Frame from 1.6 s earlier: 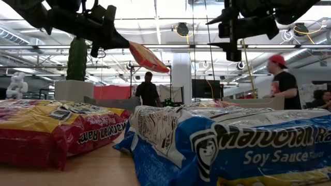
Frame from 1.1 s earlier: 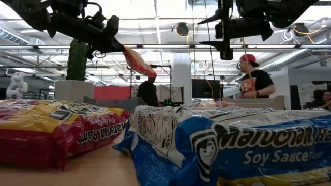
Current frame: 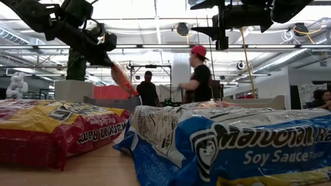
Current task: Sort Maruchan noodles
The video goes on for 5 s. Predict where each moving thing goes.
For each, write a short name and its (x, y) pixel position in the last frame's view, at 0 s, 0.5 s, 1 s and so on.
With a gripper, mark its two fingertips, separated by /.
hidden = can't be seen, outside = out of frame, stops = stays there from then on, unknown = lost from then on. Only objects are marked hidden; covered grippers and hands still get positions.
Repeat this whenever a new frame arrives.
orange ramen packet: (124, 80) (122, 84) (121, 89) (119, 93) (108, 102) hidden hidden hidden hidden hidden hidden
robot's left gripper: (114, 66)/(114, 66) (110, 77)/(110, 77) (114, 81)/(114, 81) (115, 80)/(120, 78) (107, 82)/(111, 80) (114, 73)/(117, 68) (113, 72)/(116, 67) (111, 80)/(115, 75) (121, 90)/(124, 85) (112, 121)/(117, 116) (123, 126)/(124, 127)
robot's right gripper: (191, 9)/(192, 27) (190, 9)/(192, 28) (190, 10)/(192, 29) (190, 11)/(192, 29) (191, 13)/(193, 31) (193, 26)/(197, 44) (210, 52)/(219, 69) (237, 69)/(247, 84) (236, 59)/(243, 76) (240, 48)/(245, 67) (237, 46)/(243, 64)

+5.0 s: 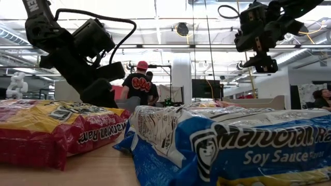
blue ramen packet: hidden hidden hidden hidden (157, 109) (156, 94) (156, 80) (161, 59) (163, 45) (162, 38) (166, 39)
robot's left gripper: (123, 126)/(124, 127) (123, 120)/(122, 124) (133, 123)/(128, 126) (133, 121)/(133, 122) (138, 107)/(138, 106) (142, 79)/(142, 78) (143, 66)/(143, 65) (149, 45)/(149, 44) (148, 33)/(149, 32) (148, 29)/(148, 28) (154, 34)/(154, 33)
robot's right gripper: (237, 46)/(243, 64) (220, 46)/(229, 61) (209, 36)/(217, 52) (206, 30)/(214, 46) (206, 28)/(214, 45) (201, 13)/(206, 32) (202, 14)/(205, 32) (204, 18)/(204, 32) (203, 31)/(203, 34) (199, 31)/(201, 30) (193, 31)/(197, 30)

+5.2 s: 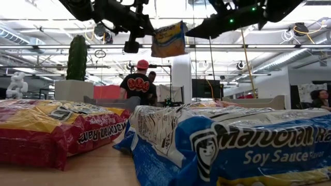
blue ramen packet: (169, 40) (166, 40) (167, 33) (170, 29) (174, 29) (178, 28) (187, 23) (195, 29) (204, 35) (223, 40) (238, 52)
robot's left gripper: (156, 33)/(156, 33) (159, 28)/(160, 27) (162, 16)/(162, 15) (165, 13)/(165, 12) (165, 15)/(165, 14) (164, 19)/(165, 16) (156, 23)/(159, 16) (154, 41)/(157, 34) (161, 40)/(163, 33) (164, 37)/(167, 30) (162, 41)/(165, 33)
robot's right gripper: (187, 34)/(190, 32) (174, 35)/(180, 35) (177, 32)/(184, 37) (173, 21)/(179, 29) (176, 17)/(179, 22) (180, 21)/(182, 24) (190, 15)/(191, 20) (197, 21)/(200, 27) (203, 31)/(207, 37) (224, 32)/(228, 38) (239, 43)/(244, 47)

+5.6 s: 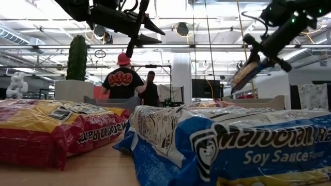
blue ramen packet: (247, 74) (249, 83) (252, 91) (254, 95) (249, 107) stops
robot's left gripper: (162, 42)/(165, 34) (167, 34)/(170, 25) (169, 30)/(172, 20) (170, 27)/(172, 17) (170, 23)/(172, 13) (154, 52)/(158, 42) (124, 23)/(132, 5) outside outside outside outside
robot's right gripper: (245, 67)/(250, 71) (249, 79)/(254, 83) (249, 86)/(256, 90) (248, 75)/(256, 82) (245, 42)/(250, 51) (237, 6)/(238, 19) outside/(231, 9) outside outside outside outside

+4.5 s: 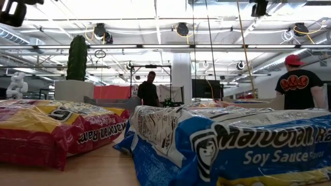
red and yellow ramen packet: (54, 132) (54, 132) (54, 132) (54, 132) (56, 131) (69, 125) (84, 125) (94, 108) (101, 68) (108, 29) hidden
robot's left gripper: (36, 1)/outside outside outside outside outside outside (32, 145)/(29, 138) (27, 111)/(27, 110) (61, 27)/(61, 27) outside outside

